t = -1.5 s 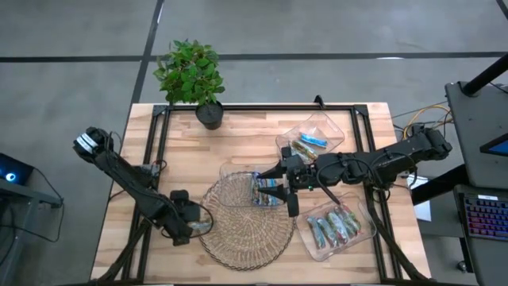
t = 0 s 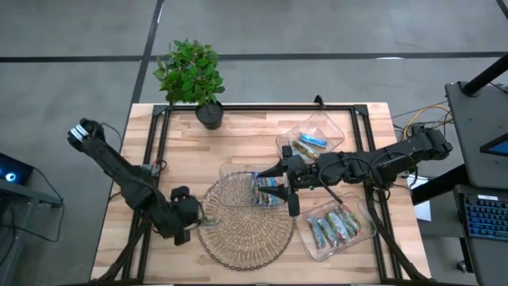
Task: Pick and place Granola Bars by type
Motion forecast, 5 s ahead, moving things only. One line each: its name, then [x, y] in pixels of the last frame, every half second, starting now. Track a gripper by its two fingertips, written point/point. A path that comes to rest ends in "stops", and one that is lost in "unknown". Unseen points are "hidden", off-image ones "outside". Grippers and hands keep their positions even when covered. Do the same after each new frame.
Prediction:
blue and green wrapped granola bar: [206, 223] [221, 191] [237, 166] [258, 168] [269, 169] [285, 159] [305, 143] [309, 143] [306, 142] [308, 146] [310, 147]
robot's left gripper: [200, 221]/[200, 221] [211, 178]/[211, 178] [232, 166]/[233, 166] [256, 172]/[256, 172] [258, 170]/[258, 170] [233, 146]/[236, 155] [231, 147]/[234, 159] [230, 149]/[234, 161] [230, 151]/[234, 162] [231, 151]/[233, 162] [223, 150]/[226, 161]
robot's right gripper: [258, 188]/[258, 177] [258, 178]/[258, 167] [260, 172]/[261, 161] [260, 173]/[261, 162] [260, 168]/[260, 166] [279, 151]/[279, 150] [310, 127]/[310, 126] [311, 132]/[311, 131] [305, 133]/[306, 133] [307, 142]/[307, 141] [303, 143]/[307, 138]

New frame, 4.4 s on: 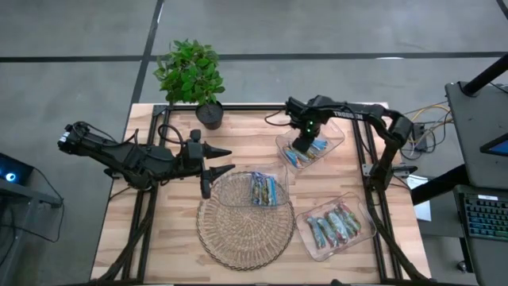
robot's left gripper: [231, 151]/[234, 163] [226, 149]/[229, 161] [209, 148]/[210, 159] [198, 155]/[198, 164] [195, 167]/[193, 177] [198, 164]/[198, 173] [200, 166]/[199, 176] [198, 164]/[198, 174] stops
robot's right gripper: [306, 140]/[307, 140] [306, 145]/[308, 141] [289, 143]/[293, 136] [289, 155]/[292, 145] [303, 183]/[303, 171] [317, 182]/[316, 170] [321, 181]/[321, 169] [321, 177]/[322, 165] [322, 166]/[325, 155] stops

